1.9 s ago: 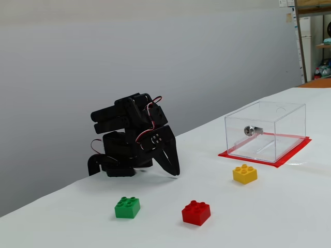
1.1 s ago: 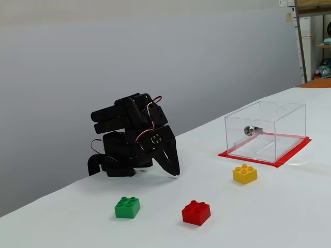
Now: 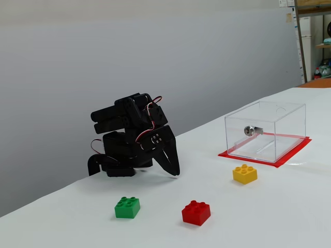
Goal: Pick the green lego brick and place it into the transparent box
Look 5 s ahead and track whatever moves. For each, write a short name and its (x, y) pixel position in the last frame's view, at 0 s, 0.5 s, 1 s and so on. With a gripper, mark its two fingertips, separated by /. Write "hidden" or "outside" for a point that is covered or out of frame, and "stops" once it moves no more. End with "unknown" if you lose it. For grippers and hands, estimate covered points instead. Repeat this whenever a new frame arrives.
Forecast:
green lego brick: (127, 208) (127, 208) (127, 208) (127, 208) (127, 208) (127, 208) (127, 208) (127, 208) (127, 208) (128, 208) (129, 190)
gripper: (178, 175)/(177, 175) (179, 175)/(179, 175) (179, 161)/(179, 161) (160, 158)/(160, 158) (133, 168)/(133, 168) (129, 184)/(105, 186) (136, 188)/(95, 192) (139, 205)/(98, 209) (141, 208)/(101, 212) (140, 211)/(122, 213) (141, 204)/(123, 206)

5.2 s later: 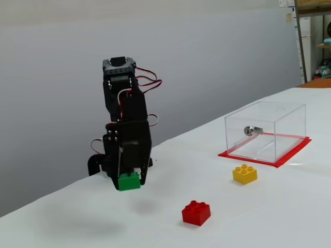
green lego brick: (129, 182) (161, 133) (211, 105) (238, 92) (255, 94) (263, 118) (267, 137) (270, 135) stops
gripper: (138, 190)/(119, 192) (166, 140)/(147, 145) (224, 114)/(215, 119) (237, 98)/(237, 103) (250, 96)/(254, 100) (253, 106)/(256, 110) (253, 103)/(262, 114) (254, 105)/(259, 111) (254, 94)/(254, 94) (236, 75)/(236, 75) (191, 103)/(191, 103)

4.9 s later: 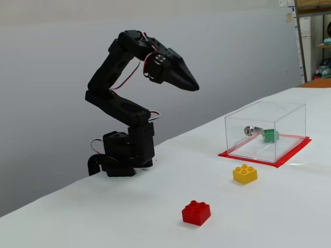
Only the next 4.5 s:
gripper: (199, 97)/(199, 97) (180, 122)/(180, 122) (191, 143)/(191, 143) (195, 169)/(195, 169) (182, 174)/(182, 174) stops

